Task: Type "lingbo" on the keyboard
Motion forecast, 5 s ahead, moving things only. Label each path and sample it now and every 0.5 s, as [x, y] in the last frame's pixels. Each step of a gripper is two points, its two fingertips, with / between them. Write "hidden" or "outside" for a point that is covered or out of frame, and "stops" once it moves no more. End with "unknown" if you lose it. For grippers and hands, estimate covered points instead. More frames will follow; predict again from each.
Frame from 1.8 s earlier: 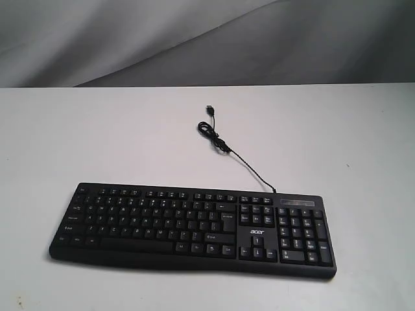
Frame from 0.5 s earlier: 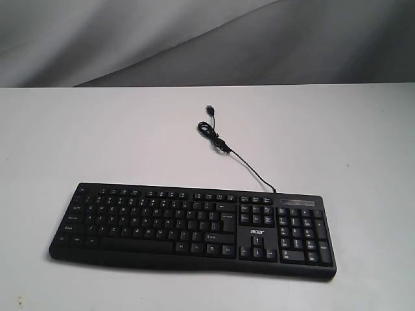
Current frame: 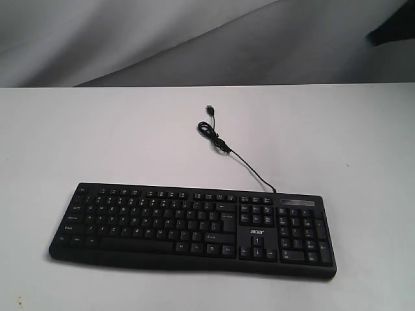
robot's right gripper: [409, 32]/[409, 32] [195, 149]/[195, 149] [168, 202]/[168, 202] [174, 219]/[174, 219] [172, 220]/[172, 220] [173, 220]/[173, 220] [175, 224]/[175, 224] [159, 209]/[159, 209] [164, 210]/[164, 210] [160, 205]/[160, 205] [139, 226]/[139, 226]

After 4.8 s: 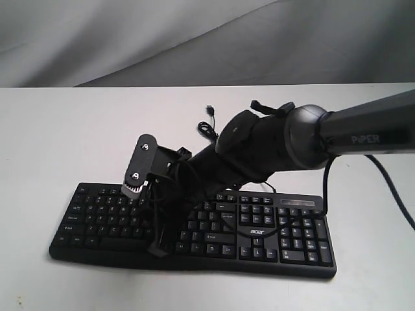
robot's right gripper: [142, 216]/[142, 216] [140, 228]/[140, 228] [142, 230]/[142, 230] [143, 231]/[143, 231] [124, 218]/[124, 218] [126, 220]/[126, 220] [128, 218]/[128, 218] [129, 219]/[129, 219] [126, 227]/[126, 227] [128, 229]/[128, 229] [128, 218]/[128, 218]

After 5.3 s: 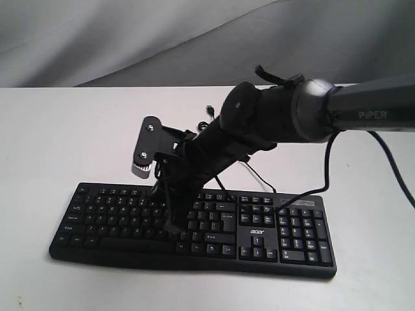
robot's right gripper: [153, 200]/[153, 200] [169, 205]/[169, 205] [172, 211]/[172, 211] [173, 212]/[173, 212] [174, 214]/[174, 214] [175, 211]/[175, 211] [198, 85]/[198, 85] outside outside outside outside

